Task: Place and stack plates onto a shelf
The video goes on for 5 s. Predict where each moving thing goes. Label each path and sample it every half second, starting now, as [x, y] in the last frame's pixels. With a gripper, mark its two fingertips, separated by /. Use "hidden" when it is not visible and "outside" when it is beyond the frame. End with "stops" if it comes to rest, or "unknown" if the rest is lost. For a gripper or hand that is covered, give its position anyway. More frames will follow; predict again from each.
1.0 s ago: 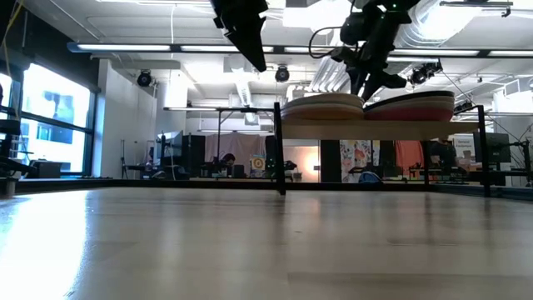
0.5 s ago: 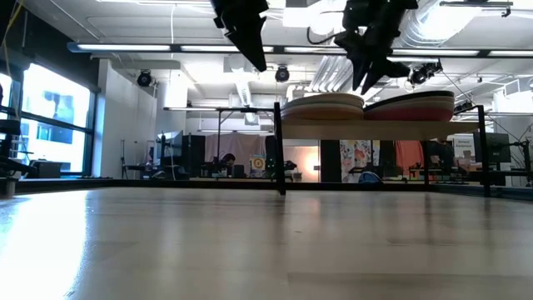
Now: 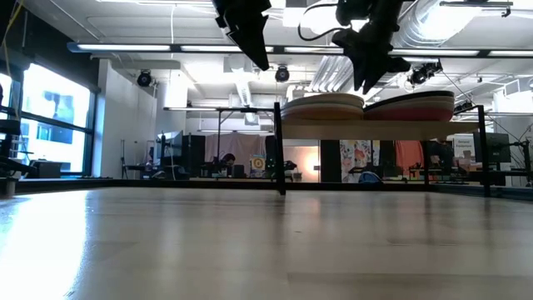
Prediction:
robot's left gripper: [263, 67]/[266, 69] [263, 67]/[266, 69] [254, 71]/[258, 74] [202, 80]/[206, 83] [154, 60]/[156, 56] [124, 75]/[119, 64] [113, 96]/[104, 87] [110, 113]/[100, 107] stops
robot's right gripper: [357, 91]/[362, 94] [355, 99]/[361, 101] [355, 83]/[359, 87] [369, 30]/[372, 33] [384, 36]/[383, 42] [391, 78]/[389, 84] [377, 59]/[375, 66] [375, 53]/[372, 61] [398, 80]/[396, 85] [413, 76]/[410, 82] [413, 89]/[410, 95]

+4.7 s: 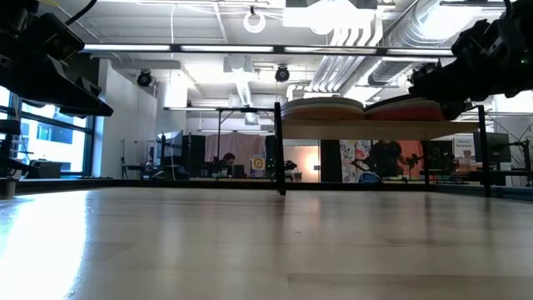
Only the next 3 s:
robot's left gripper: [110, 112]/[100, 107] [110, 111]/[100, 106] [116, 113]/[107, 108] [128, 120]/[124, 116] stops
robot's right gripper: [414, 83]/[410, 89] [413, 89]/[410, 95] [413, 89]/[410, 95] [423, 78]/[418, 85] stops

